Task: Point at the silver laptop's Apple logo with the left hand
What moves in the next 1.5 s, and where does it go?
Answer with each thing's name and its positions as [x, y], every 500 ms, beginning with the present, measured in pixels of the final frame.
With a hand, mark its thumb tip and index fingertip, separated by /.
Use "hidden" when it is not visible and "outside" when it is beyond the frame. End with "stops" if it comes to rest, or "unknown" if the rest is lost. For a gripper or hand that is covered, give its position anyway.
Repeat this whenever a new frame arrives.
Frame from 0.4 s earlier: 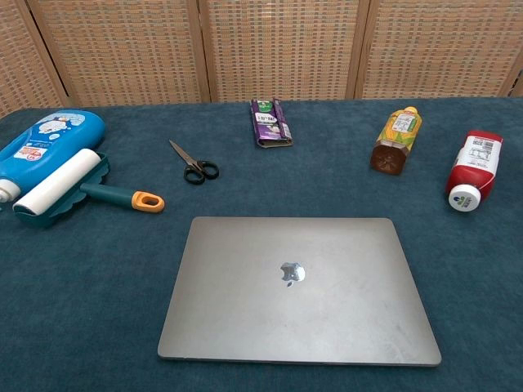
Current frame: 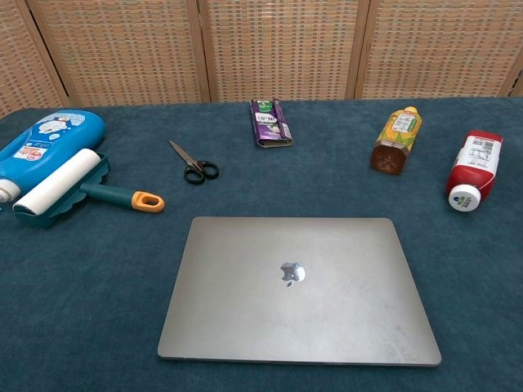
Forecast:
five-fingered robot hand: outside outside [127, 252]/[199, 234] [178, 270]/[243, 256]

